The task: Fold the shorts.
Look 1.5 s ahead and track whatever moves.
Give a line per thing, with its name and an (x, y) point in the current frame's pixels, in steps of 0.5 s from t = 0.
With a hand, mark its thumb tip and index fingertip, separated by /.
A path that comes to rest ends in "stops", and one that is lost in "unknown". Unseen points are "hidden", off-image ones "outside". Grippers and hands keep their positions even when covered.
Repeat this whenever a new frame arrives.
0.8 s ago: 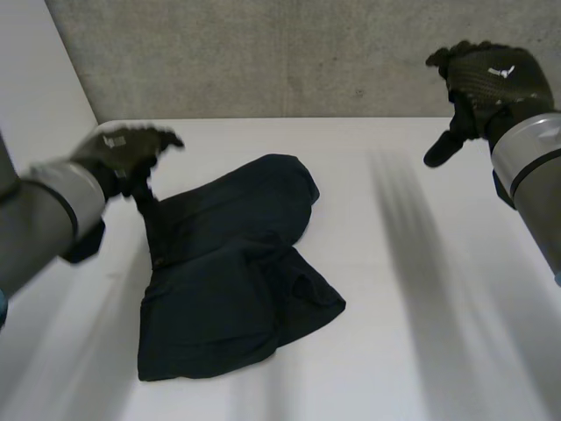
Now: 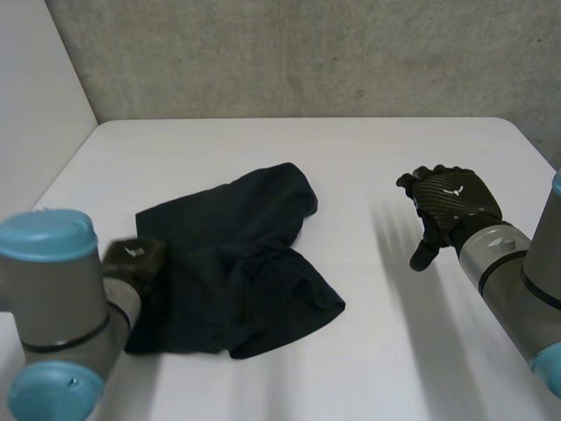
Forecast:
dark shorts: (233, 265) (268, 267) (296, 268) (296, 268)
left gloved robot hand: (159, 298)/(167, 253) (296, 292)/(310, 244) (365, 286)/(384, 227) (202, 277)/(225, 191)
right gloved robot hand: (415, 267)/(398, 183) (436, 257)/(422, 174) (445, 258)/(429, 176) (415, 296)/(377, 215)

